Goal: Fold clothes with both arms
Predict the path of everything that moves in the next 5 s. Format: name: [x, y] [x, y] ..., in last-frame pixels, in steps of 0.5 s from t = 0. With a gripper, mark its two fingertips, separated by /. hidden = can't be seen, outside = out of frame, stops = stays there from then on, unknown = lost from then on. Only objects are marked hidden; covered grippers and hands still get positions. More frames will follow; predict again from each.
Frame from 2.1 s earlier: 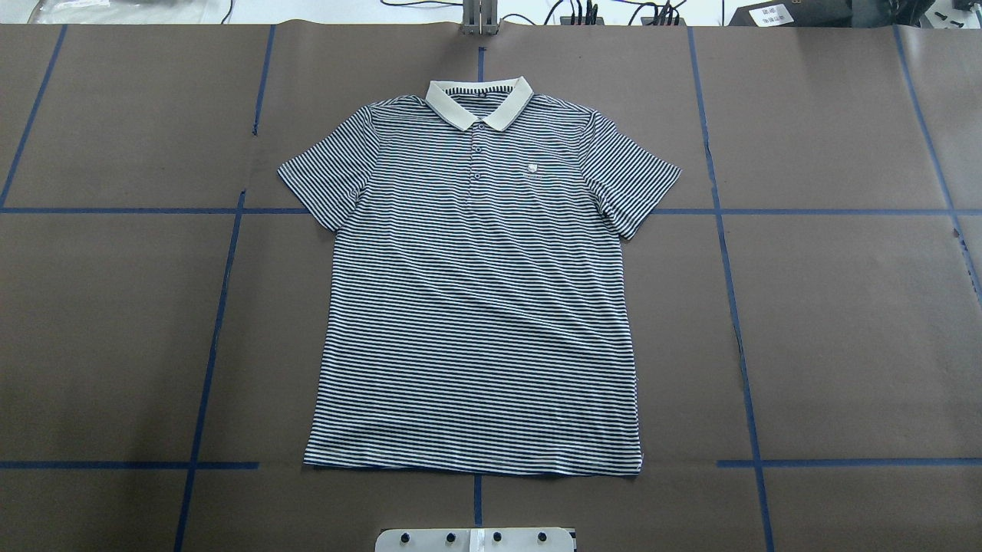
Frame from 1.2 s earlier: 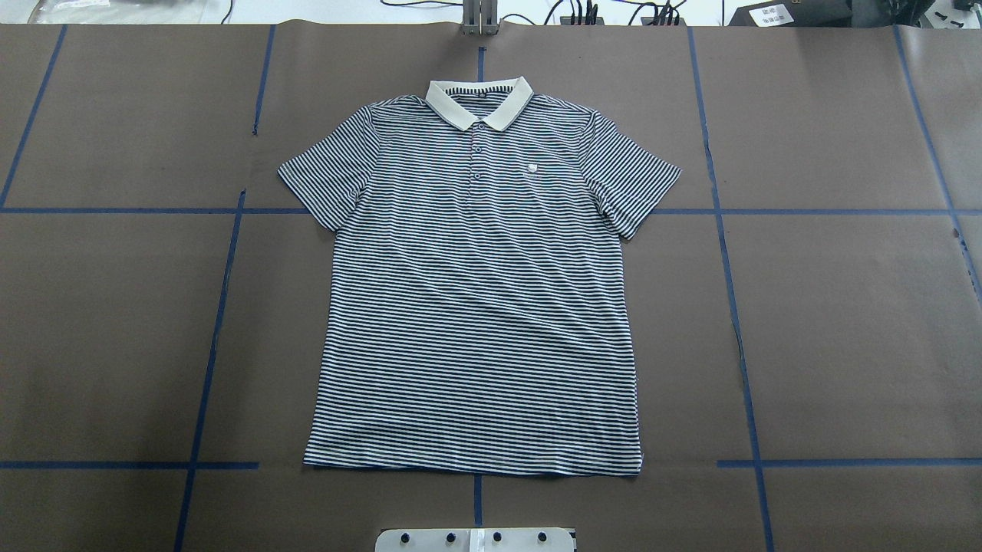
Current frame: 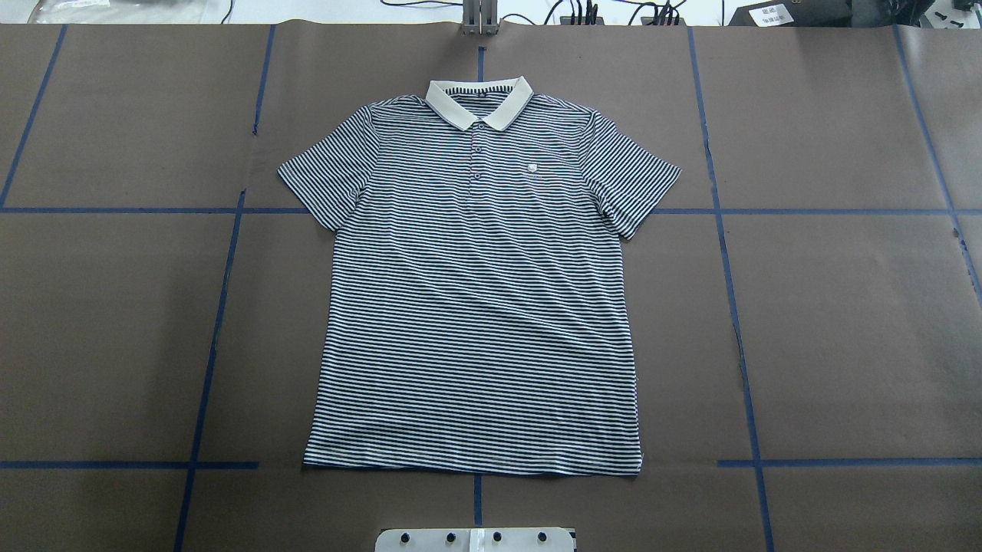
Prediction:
robot's left gripper: outside outside [14, 75]/[55, 107] [34, 85]/[74, 115] [38, 87]/[79, 116] [44, 89]/[85, 118] stops
robot's right gripper: outside [947, 114]/outside [726, 110]/[777, 119] [672, 128]/[705, 133] [658, 152]/[689, 155] [660, 162]/[689, 164] [665, 169]/[694, 172] [671, 171]/[684, 172] [670, 163]/[670, 163] [616, 149]/[616, 149] [555, 149]/[555, 149]

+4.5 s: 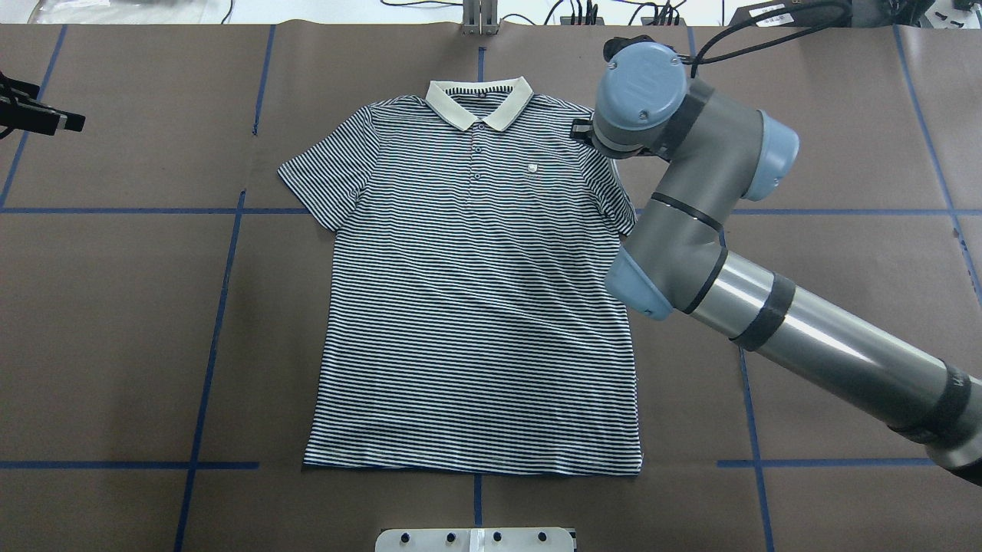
robot's left gripper: [42, 95]/[83, 124] [41, 96]/[83, 124] [40, 99]/[81, 127] [40, 99]/[82, 128] [76, 114]/[121, 136] [175, 137]/[210, 139] [250, 147]/[277, 145] [271, 161]/[297, 160] [275, 168]/[299, 167] [280, 170]/[298, 169] [292, 168]/[295, 168]
robot's right gripper: [612, 150]/[612, 150] [553, 148]/[553, 148] [535, 152]/[536, 152] [511, 154]/[537, 160] [509, 122]/[566, 128] [614, 84]/[674, 81] [672, 89]/[733, 82] [676, 89]/[736, 82] stops

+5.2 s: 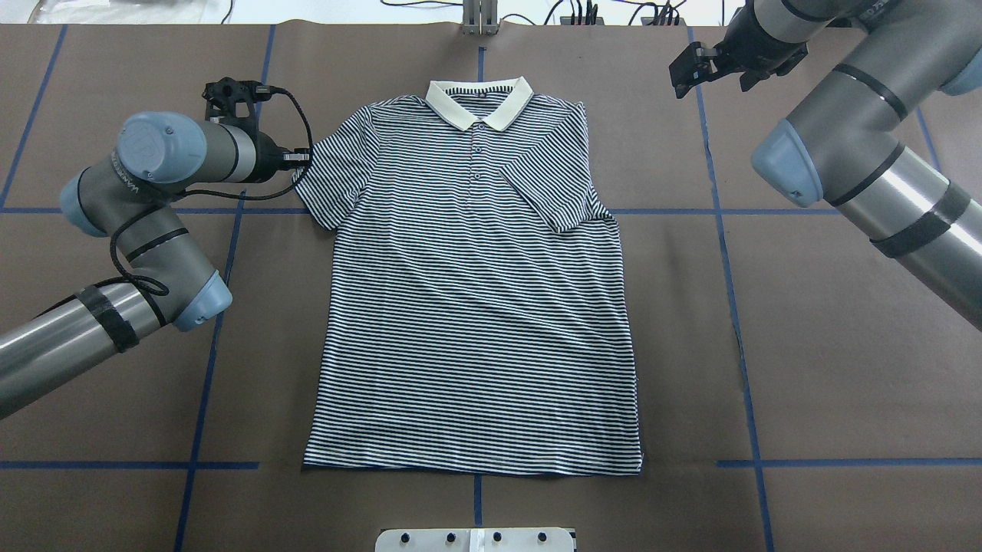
robot's left gripper: [302, 162]/[303, 162] [349, 142]/[350, 142] [410, 156]/[411, 156] [414, 160]/[433, 158] [367, 176]/[423, 177] [343, 252]/[401, 255] [306, 368]/[365, 367] [298, 407]/[348, 403] [304, 418]/[342, 415] [308, 440]/[343, 439] [307, 449]/[333, 448]
robot's right gripper: [681, 93]/[741, 86] [681, 93]/[741, 86] [681, 92]/[741, 86] [677, 92]/[738, 86] [639, 139]/[701, 141] [607, 285]/[672, 294] [608, 371]/[673, 382] stops

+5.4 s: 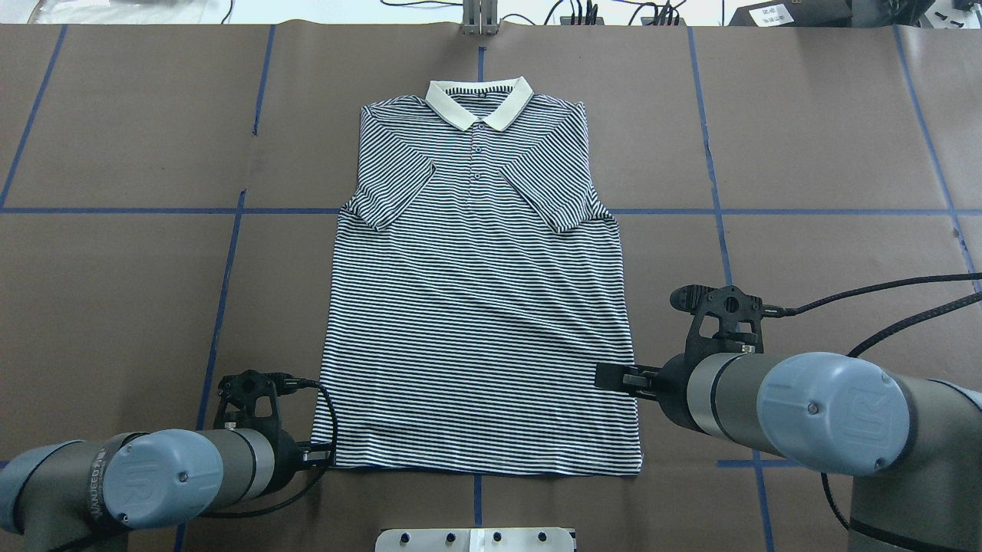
striped polo shirt: [476, 291] [476, 291] [476, 291] [476, 291] [476, 291] [476, 291] [476, 291] [476, 291] [476, 306] [475, 340] [472, 333]
robot's left gripper: [303, 450]/[328, 449] [316, 450]/[319, 450] [323, 450]/[324, 450] [326, 450]/[327, 450] [327, 450]/[327, 450] [327, 450]/[328, 450] [327, 450]/[328, 450] [327, 450]/[328, 450] [320, 457]/[321, 456] [273, 492]/[274, 492] [285, 392]/[286, 392]
robot's right gripper: [606, 378]/[672, 389] [607, 382]/[673, 393] [603, 418]/[653, 430] [616, 449]/[655, 460] [623, 454]/[661, 463] [623, 459]/[656, 467] [623, 462]/[651, 470] [633, 465]/[634, 465] [645, 453]/[646, 453] [708, 465]/[709, 465] [668, 365]/[669, 366]

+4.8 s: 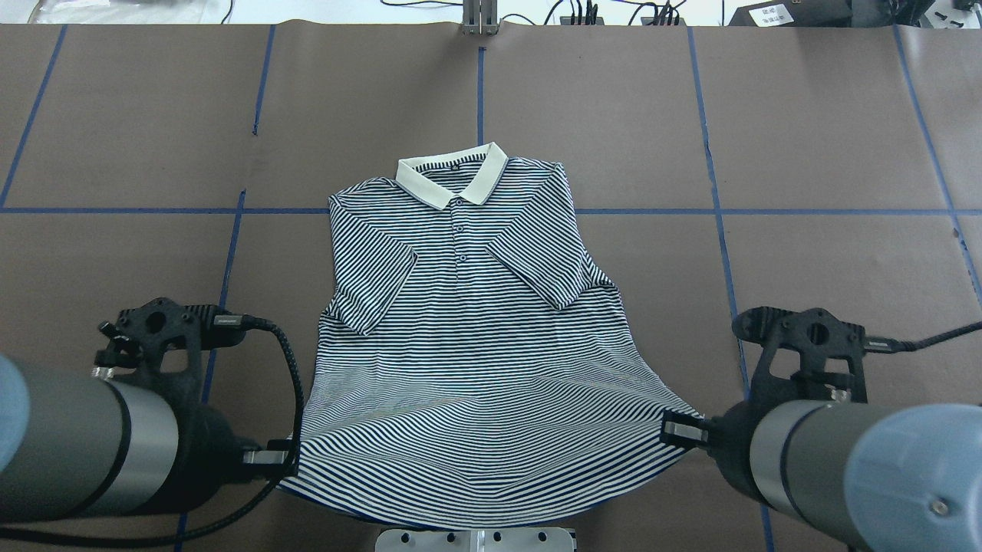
striped polo shirt: [474, 354] [468, 300] [464, 263] stops
robot's left gripper: [277, 458]/[278, 458] [290, 290]/[291, 291] [308, 203]/[309, 203] [319, 182]/[319, 182] [311, 191]/[312, 191] [302, 193]/[312, 194] [271, 204]/[320, 214] [298, 298]/[345, 299] [318, 346]/[351, 344] [309, 353]/[342, 351] [320, 354]/[335, 353]
robot's right gripper: [695, 431]/[697, 431] [630, 260]/[631, 260] [588, 168]/[589, 168] [585, 159]/[586, 159] [590, 167]/[591, 167] [584, 165]/[604, 168] [597, 156]/[650, 153] [608, 162]/[662, 157] stops

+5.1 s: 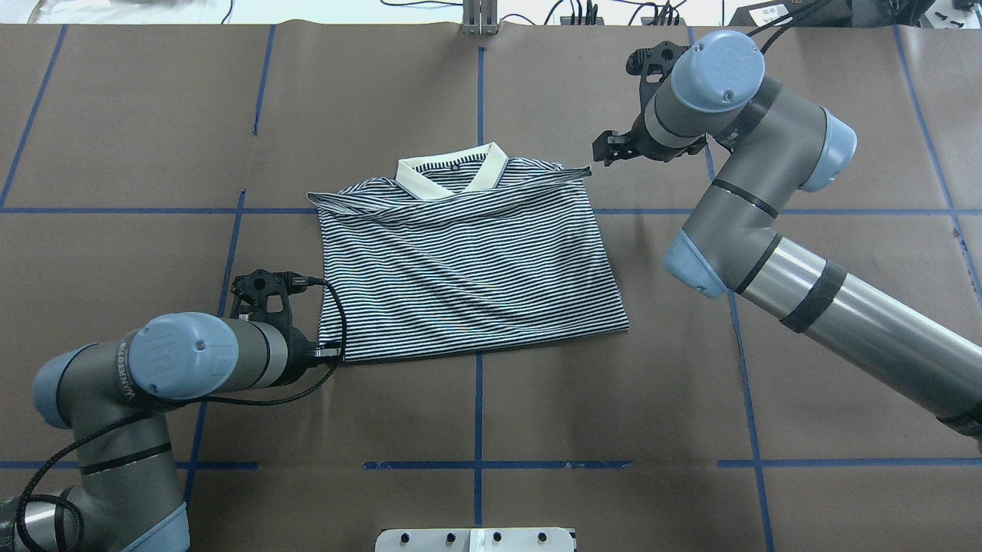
striped polo shirt: [466, 259] [461, 257] [429, 243] [386, 210] [365, 196] [364, 195] [364, 195] [364, 195] [364, 195] [367, 196] [377, 199]
robot's left gripper: [324, 354]/[332, 354] [318, 344]/[319, 344] [256, 246]/[257, 246] [248, 128]/[249, 128] [234, 98]/[244, 101] [215, 95]/[257, 110] stops
robot's right gripper: [609, 161]/[663, 157] [611, 161]/[665, 158] [612, 162]/[667, 159] [613, 162]/[667, 159] [609, 164]/[664, 162] [539, 154]/[588, 166] [472, 148]/[502, 163] [462, 162]/[489, 177] [466, 168]/[492, 180] [477, 171]/[478, 172] [531, 204]/[533, 204]

